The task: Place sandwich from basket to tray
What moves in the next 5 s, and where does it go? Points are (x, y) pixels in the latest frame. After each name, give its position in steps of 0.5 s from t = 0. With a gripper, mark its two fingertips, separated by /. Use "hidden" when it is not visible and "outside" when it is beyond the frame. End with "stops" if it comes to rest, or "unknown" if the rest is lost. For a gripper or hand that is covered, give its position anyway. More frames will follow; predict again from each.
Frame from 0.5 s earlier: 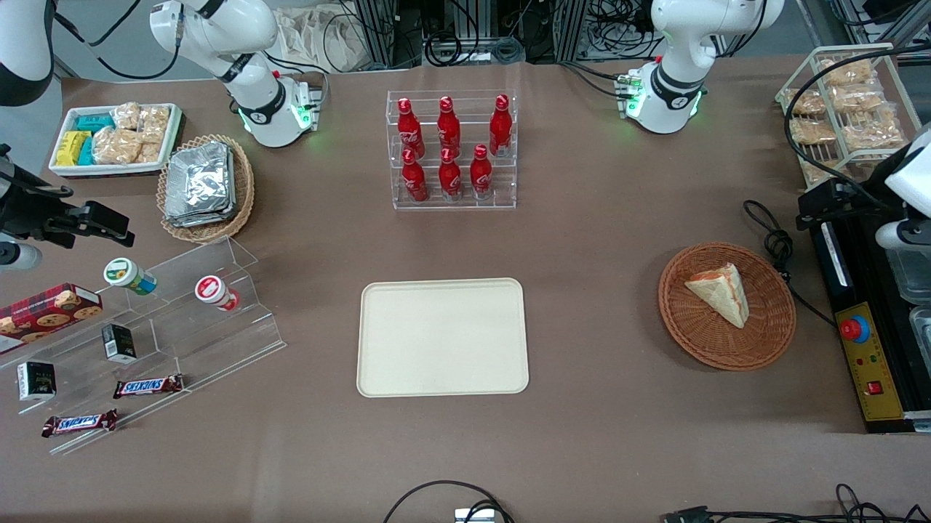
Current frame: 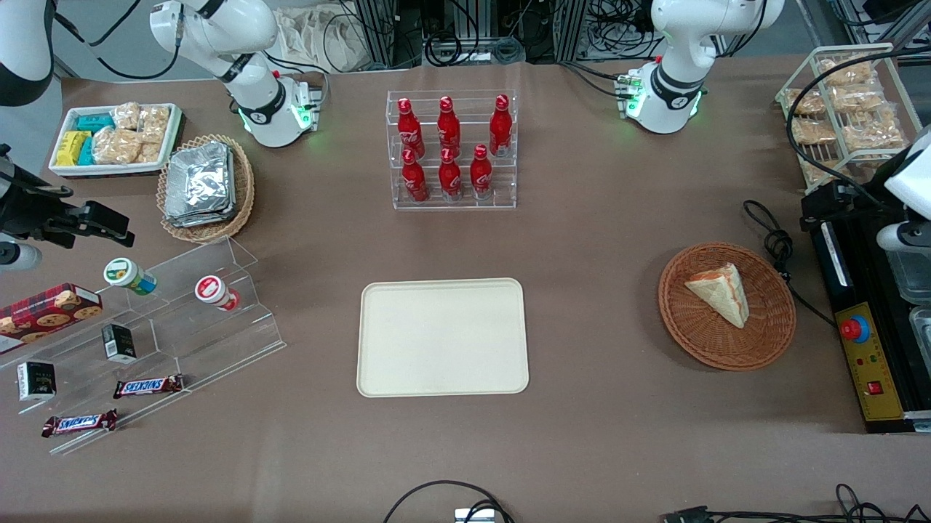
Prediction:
triangular sandwich: (722, 293) (722, 293) (722, 293) (722, 293) (722, 293) (722, 293) (722, 293) (722, 293) (725, 296) (726, 305) (711, 314)
gripper: (804, 226)/(869, 230) (781, 259)/(838, 255) (749, 273)/(792, 259) (739, 272)/(776, 256) (733, 278)/(766, 258) (722, 286)/(752, 265) (711, 289)/(740, 269) (710, 290)/(734, 273) (719, 289)/(728, 284) (729, 287)/(740, 285) (709, 295)/(723, 297)

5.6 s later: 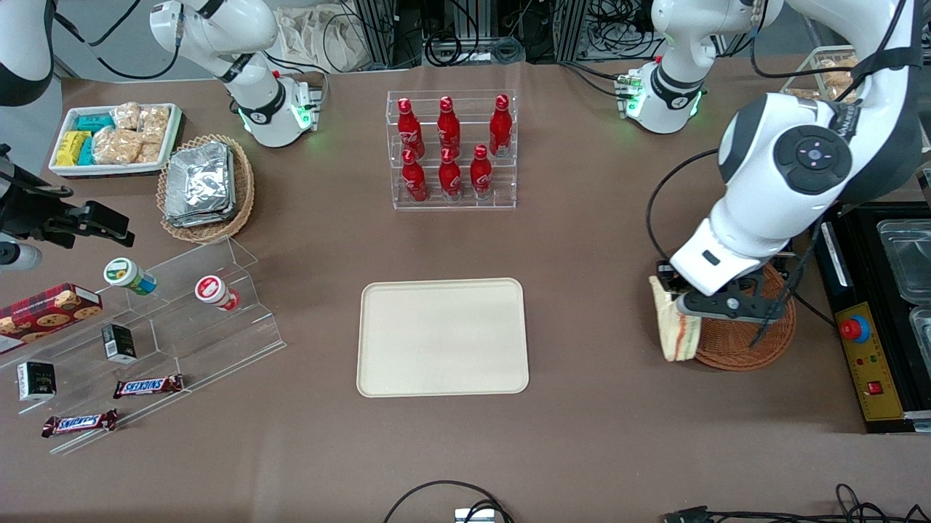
triangular sandwich: (676, 318) (613, 324) (542, 327) (513, 330) (496, 327) stops
gripper: (672, 297)/(688, 299) (609, 301)/(624, 303) (537, 302)/(552, 304) (506, 309)/(521, 311) (491, 308)/(505, 311) (488, 311)/(502, 314) (483, 312)/(508, 315) (475, 318)/(515, 321) (494, 339)/(538, 331) (573, 355)/(620, 336) (649, 355)/(700, 335)

